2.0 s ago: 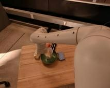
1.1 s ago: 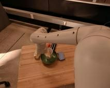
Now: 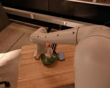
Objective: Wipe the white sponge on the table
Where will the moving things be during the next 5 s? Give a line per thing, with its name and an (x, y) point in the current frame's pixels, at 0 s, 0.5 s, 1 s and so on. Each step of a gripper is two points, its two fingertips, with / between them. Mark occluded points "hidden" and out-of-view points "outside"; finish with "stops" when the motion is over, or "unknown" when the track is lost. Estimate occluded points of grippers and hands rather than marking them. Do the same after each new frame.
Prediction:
robot's right gripper: (38, 58)/(49, 56) (43, 54)/(53, 51) (49, 51)/(59, 48) (54, 54)/(64, 51) (63, 52)/(73, 50) (64, 52)/(74, 50) (68, 53)/(78, 52) (64, 54)/(74, 53) (61, 54)/(69, 52) (62, 55)/(70, 53) (60, 56)/(68, 53)

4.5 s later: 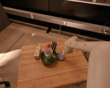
blue-grey sponge: (61, 56) (61, 56) (61, 56) (61, 56) (61, 56) (62, 56) (62, 56) (63, 56) (64, 56) (65, 56) (63, 53)
robot's right gripper: (62, 55)/(70, 53) (60, 56)/(68, 53) (60, 55)/(67, 53) (62, 56)/(70, 54) (63, 54)/(70, 52) (60, 54)/(67, 52) (58, 55)/(63, 53) (63, 53)/(63, 53) (67, 55)/(68, 54) (72, 54)/(73, 53) (67, 50)/(68, 49)

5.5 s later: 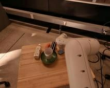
blue-grey sponge: (60, 51) (58, 52) (60, 55) (63, 54) hidden hidden (60, 51) (62, 54) (63, 57) hidden hidden
robot's right gripper: (61, 49)/(61, 49) (57, 50)/(58, 50) (60, 53)/(61, 52) (65, 52)/(65, 52) (65, 51)/(65, 50) (61, 50)/(62, 49) (58, 50)/(59, 49) (58, 53)/(59, 52) (64, 55)/(65, 55) (66, 52)/(67, 52) (62, 50)/(63, 50)

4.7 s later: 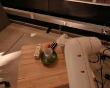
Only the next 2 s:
blue-grey sponge: hidden hidden (60, 52) (62, 54) (61, 55)
robot's right gripper: (64, 51)/(65, 51) (60, 49)/(61, 49) (57, 49)/(59, 48) (59, 52)/(66, 49) (57, 53)/(66, 50)

